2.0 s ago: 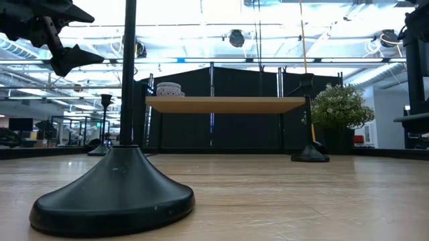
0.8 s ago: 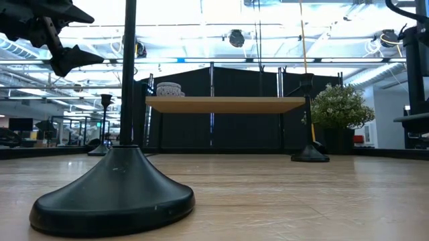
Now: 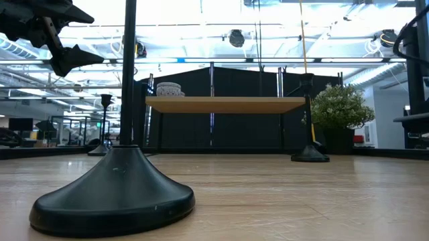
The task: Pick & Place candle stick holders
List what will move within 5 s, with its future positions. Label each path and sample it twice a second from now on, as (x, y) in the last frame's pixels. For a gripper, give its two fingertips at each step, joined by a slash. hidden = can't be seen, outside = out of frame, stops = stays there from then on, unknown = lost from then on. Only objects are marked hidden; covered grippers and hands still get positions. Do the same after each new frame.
white patterned ceramic pot: hidden hidden hidden hidden hidden hidden hidden (424, 111) (375, 92) (315, 68) (255, 44)
robot's right gripper: outside outside outside outside outside outside outside outside (312, 5)/(325, 58) outside (240, 19)/(248, 39)

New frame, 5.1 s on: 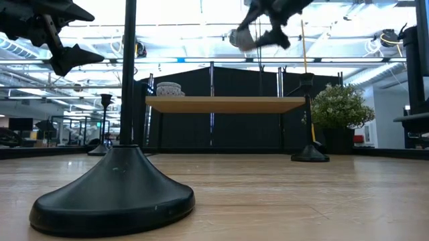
white patterned ceramic pot: (243, 39) (255, 57) (268, 75) (274, 87) (264, 87) (265, 90) stops
robot's left gripper: (105, 60)/(94, 23) (113, 49)/(102, 9) (127, 41)/(118, 1) (133, 22)/outside (134, 20)/outside (136, 23)/outside (143, 30)/outside (143, 30)/outside (143, 24)/outside (159, 20)/outside (194, 13)/outside
robot's right gripper: (239, 33)/(249, 50) (251, 70)/(264, 77) (265, 72)/(276, 77) (269, 86)/(277, 88) (260, 87)/(267, 89) (261, 90)/(268, 93) (262, 91)/(268, 92) (259, 91)/(266, 91) (252, 61)/(261, 65) (273, 32)/(281, 39) (294, 35)/(296, 39)

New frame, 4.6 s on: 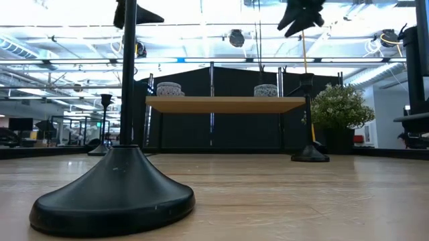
robot's left gripper: (166, 19)/outside (208, 18)/outside (242, 48)/(260, 32) (248, 59)/(267, 44) (259, 67)/(277, 51) (261, 72)/(278, 58) (256, 79)/(274, 69) (255, 81)/(272, 75) (259, 94)/(276, 89) (258, 96)/(276, 90) (261, 100)/(279, 97)
robot's right gripper: (279, 30)/(286, 36) (295, 37)/(297, 39) (297, 34)/(298, 36) (311, 40)/(312, 41) (319, 49)/(320, 49) stops

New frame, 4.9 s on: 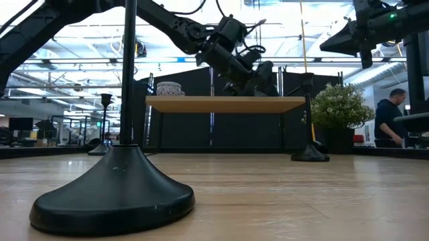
white patterned ceramic pot: (265, 91) (265, 91) (265, 91) (265, 91) (256, 85) (236, 84) (212, 88) (197, 90) (191, 91) stops
robot's left gripper: (260, 99)/(277, 95) (262, 98)/(280, 95) (264, 98)/(277, 96) (262, 98)/(276, 96) (254, 92)/(269, 90) (231, 89)/(248, 89) (203, 93)/(221, 96) (187, 92)/(206, 98) (183, 89)/(205, 97) (185, 60)/(206, 64) (214, 8)/outside

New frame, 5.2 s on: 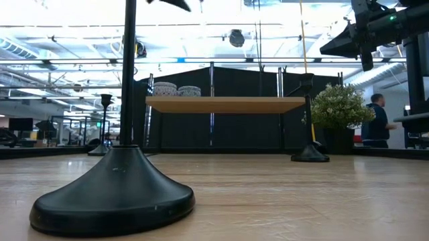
black candlestick holder: (103, 130) (103, 130) (103, 130) (103, 130) (103, 130) (102, 129) (94, 126) (97, 115) (140, 74) (187, 37) (234, 32)
robot's left gripper: (196, 9)/outside (120, 33)/(132, 33) (110, 58)/(125, 61) (109, 77)/(122, 80) (107, 91)/(118, 93) (105, 101)/(115, 103) (101, 109)/(102, 109) (90, 88)/(91, 88) (119, 43)/(119, 42) (168, 8)/(168, 7) (208, 7)/(208, 7)
robot's right gripper: (320, 52)/(320, 53) (320, 52)/(320, 53) (320, 52)/(320, 53) (320, 56)/(321, 57) (321, 57)/(321, 58) (321, 57)/(321, 58) (321, 57)/(321, 58) (319, 52)/(319, 53) (308, 21)/(308, 22) (284, 16)/(284, 17) (259, 10)/(257, 14)

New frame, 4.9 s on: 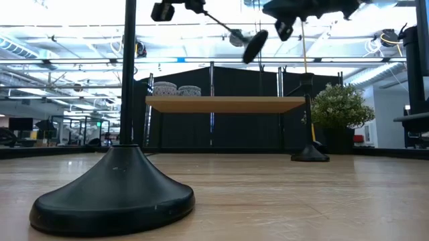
black candlestick holder: (233, 32) (238, 34) (243, 36) (246, 37) (246, 37) (244, 42) (242, 47) (242, 46) (251, 56) (264, 69) (269, 73)
robot's left gripper: (201, 9)/(201, 8) (217, 15)/(218, 14) (215, 17)/(215, 16) (218, 13)/(218, 12) (217, 13)/(217, 12) (217, 15)/(217, 14) (212, 20)/(220, 1) (187, 9)/outside (180, 26)/(190, 11) (168, 31)/(180, 18) (144, 24)/(151, 6)
robot's right gripper: (263, 8)/(262, 11) (240, 7)/(236, 17) (227, 22)/(224, 31) (225, 28)/(223, 38) (220, 25)/(219, 30) (220, 30)/(220, 31) (219, 35)/(219, 36) (225, 26)/(225, 27) (243, 45)/(244, 45) (263, 53)/(263, 54) (265, 58)/(265, 58)

